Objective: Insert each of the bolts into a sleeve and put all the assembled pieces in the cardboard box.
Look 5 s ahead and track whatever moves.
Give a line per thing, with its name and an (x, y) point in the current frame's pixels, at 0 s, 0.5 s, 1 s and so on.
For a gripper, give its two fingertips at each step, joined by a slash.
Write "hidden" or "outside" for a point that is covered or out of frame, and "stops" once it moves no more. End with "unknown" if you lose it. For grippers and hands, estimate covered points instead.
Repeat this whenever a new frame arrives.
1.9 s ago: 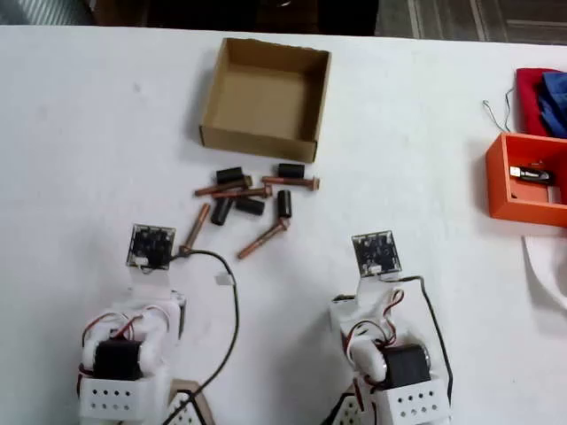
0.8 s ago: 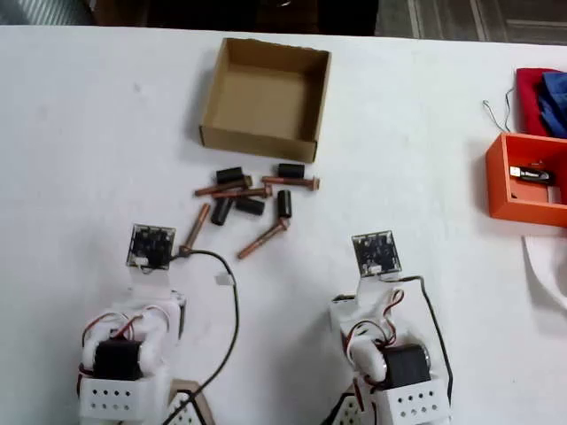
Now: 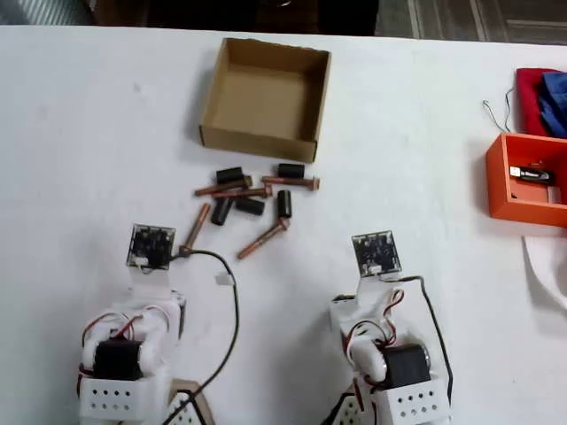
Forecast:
right gripper: (356, 297)/(363, 296) (354, 246)/(361, 246) (347, 205)/(354, 205) (323, 201)/(331, 200) (299, 197)/(307, 194) (278, 205)/(298, 198) (269, 205)/(296, 197) (273, 203)/(298, 196) (272, 208)/(293, 203) (279, 204)/(295, 200) (285, 198)/(301, 194)

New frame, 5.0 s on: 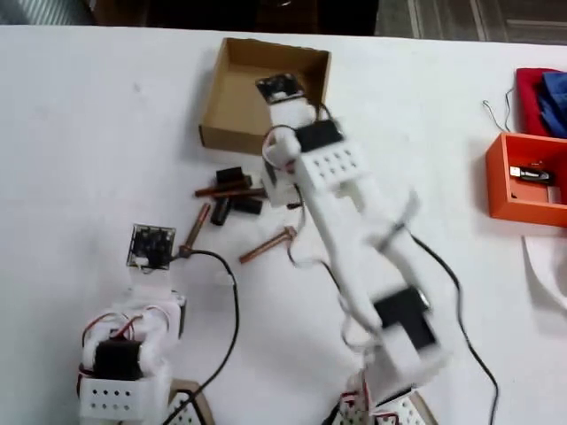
black sleeve: (293, 199) (320, 207) (323, 210) (324, 215) (328, 215) (344, 215) (354, 213) stops
copper-coloured bolt: (195, 230) (195, 230) (195, 230) (195, 230) (195, 230) (195, 230) (195, 230) (194, 231) (186, 230) (154, 220) (137, 217)
left gripper: (149, 294)/(156, 295) (149, 294)/(156, 295) (149, 293)/(156, 294) (121, 209)/(127, 209) (124, 207)/(131, 208) (163, 202)/(173, 205) (184, 219)/(202, 228) (181, 226)/(200, 241) (174, 230)/(186, 242) (140, 218)/(148, 230) (121, 209)/(126, 225)
right gripper: (285, 198)/(301, 194) (310, 215)/(328, 209) (313, 212)/(332, 208) (314, 217)/(333, 213) (317, 217)/(337, 214) (333, 216)/(353, 214) (343, 214)/(363, 213) stops

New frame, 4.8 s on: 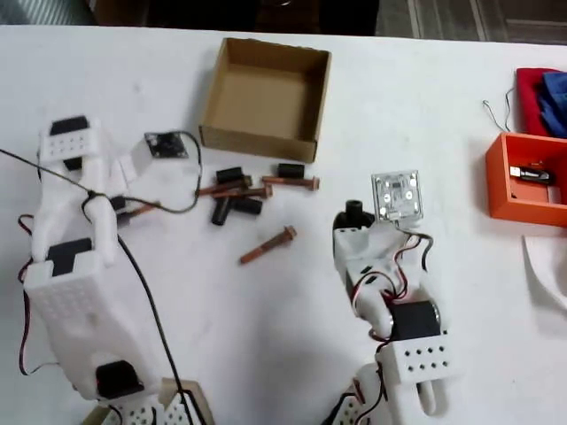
copper-coloured bolt: (135, 213) (140, 223) (141, 225) (141, 225) (142, 230) (145, 237) (145, 236) (144, 235) (144, 234) (143, 232) (142, 228)
left gripper: (120, 210)/(125, 222) (123, 208)/(129, 230) (125, 217)/(145, 231) (127, 227)/(155, 225) (131, 239)/(154, 221) (135, 248)/(154, 228) (132, 239)/(151, 213) (131, 253)/(156, 230) (134, 263)/(159, 240) (138, 266)/(160, 244) (139, 258)/(159, 241)

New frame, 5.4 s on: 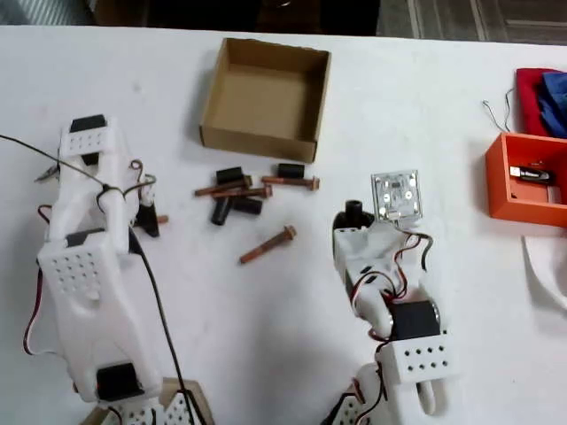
copper-coloured bolt: (141, 223) (142, 217) (144, 198) (144, 198) (144, 199) (143, 203) (138, 206) hidden hidden (148, 212) (148, 214)
left gripper: (139, 253)/(158, 236) (141, 247)/(159, 231) (140, 212)/(159, 185) (137, 216)/(153, 187) (127, 213)/(139, 187) (128, 209)/(136, 196) (125, 199)/(136, 194) (142, 206)/(154, 209) (143, 211)/(156, 213) (137, 167)/(148, 168) (139, 186)/(156, 189)

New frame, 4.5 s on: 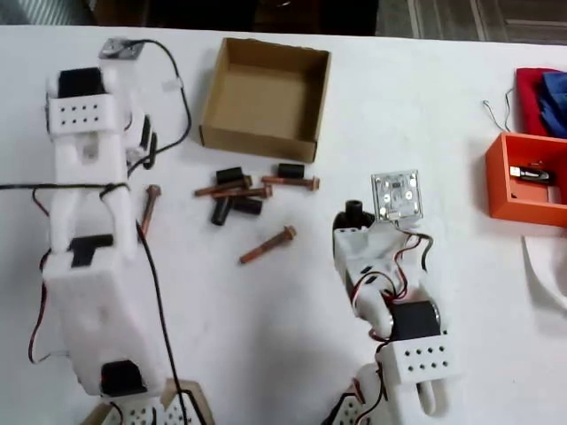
black sleeve: (354, 213) (354, 213) (354, 213) (354, 213) (354, 213) (354, 214) (354, 215) (356, 215) (347, 209) (318, 196) (312, 194)
copper-coloured bolt: (148, 212) (148, 214) (147, 216) (147, 216) (147, 215) (147, 212) (145, 195) (140, 180) (144, 164) (167, 145) (258, 140)
left gripper: (137, 167)/(148, 168) (139, 186)/(156, 189) (140, 205)/(164, 209) (141, 202)/(163, 206) (142, 198)/(158, 200) (144, 200)/(159, 202) (143, 184)/(157, 188) (136, 173)/(150, 175) (133, 158)/(150, 159) (148, 133)/(165, 133) (240, 121)/(260, 125)
right gripper: (343, 214)/(363, 213) (343, 214)/(363, 213) (343, 214)/(363, 213) (343, 214)/(363, 213) (343, 214)/(363, 213) (343, 214)/(363, 214) (343, 216)/(363, 215) (345, 214)/(366, 213) (336, 206)/(357, 204) (306, 194)/(327, 190) (300, 191)/(322, 187)

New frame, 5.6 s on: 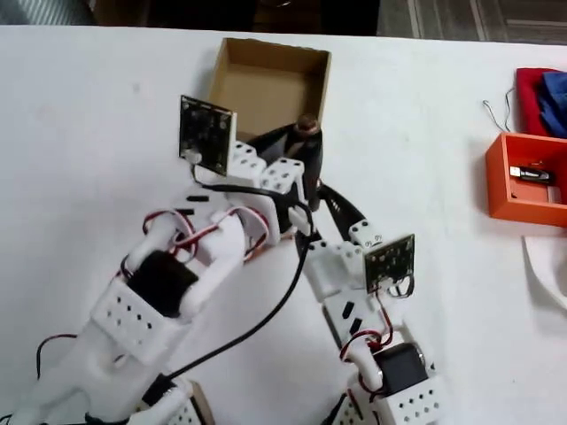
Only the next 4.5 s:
black sleeve: (312, 194) hidden hidden (313, 197) (309, 200) (338, 112) hidden hidden hidden hidden
copper-coloured bolt: (310, 149) (313, 153) (314, 174) (312, 192) (309, 198) (338, 107) (310, 92) (296, 94) (294, 103) hidden
left gripper: (298, 127)/(318, 133) (302, 130)/(322, 136) (304, 160)/(322, 169) (304, 185)/(320, 193) (245, 157)/(298, 180) (76, 236)/(94, 234) (84, 259)/(94, 257) (94, 270)/(102, 269) stops
right gripper: (300, 191)/(322, 187) (300, 191)/(322, 187) (301, 193)/(322, 188) (301, 193)/(322, 188) (299, 199)/(321, 194) (326, 114)/(347, 110) (301, 99)/(321, 95) (292, 101)/(309, 98) (289, 112)/(307, 108) (284, 116)/(308, 111)

